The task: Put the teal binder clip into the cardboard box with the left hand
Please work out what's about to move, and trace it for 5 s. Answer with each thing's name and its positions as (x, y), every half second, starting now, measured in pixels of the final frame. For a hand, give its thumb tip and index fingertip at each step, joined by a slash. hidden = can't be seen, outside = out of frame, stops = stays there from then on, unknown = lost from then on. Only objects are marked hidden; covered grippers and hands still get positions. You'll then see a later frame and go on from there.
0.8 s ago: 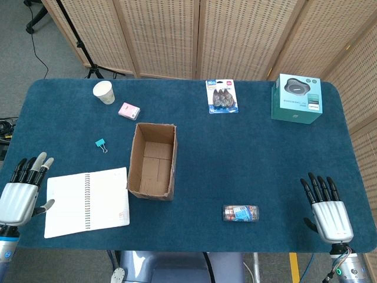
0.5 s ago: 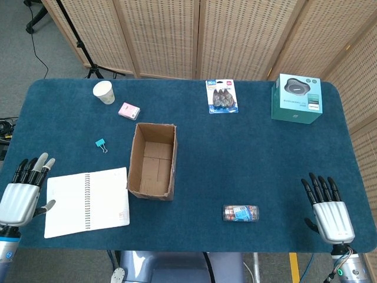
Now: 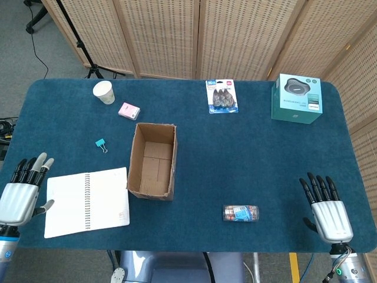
left robot hand: (52, 201)/(52, 159) (54, 200)/(55, 158) (56, 196)/(58, 156) (58, 178)/(61, 149) (67, 155)/(72, 138) (78, 147)/(82, 134) (89, 148)/(93, 136) (95, 148)/(99, 137) (97, 148)/(102, 137) stops
right robot hand: (305, 219)/(300, 179) (304, 220)/(300, 180) (304, 220)/(299, 181) (302, 220)/(297, 181) (301, 221)/(295, 181) (300, 220)/(295, 181) (299, 220)/(294, 181) stops

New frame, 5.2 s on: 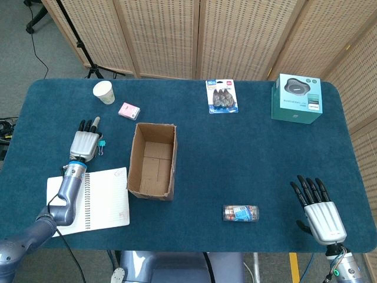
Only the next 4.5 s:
teal binder clip: (101, 146) (97, 140) (100, 144) (128, 157) (154, 161) (162, 159) (156, 151) stops
left robot hand: (98, 146)/(101, 139) (94, 141)/(97, 133) (96, 144)/(100, 136) (124, 157)/(130, 149) (147, 162)/(155, 150) (144, 162)/(154, 140) (117, 161)/(126, 134) (81, 176)/(87, 135) (63, 193)/(67, 153) (64, 198)/(68, 159)
right robot hand: (297, 222)/(291, 183) (297, 222)/(291, 183) (296, 223)/(289, 185) (295, 223)/(287, 185) (296, 224)/(289, 185) (296, 224)/(288, 186) (295, 224)/(287, 186) (292, 225)/(283, 187) stops

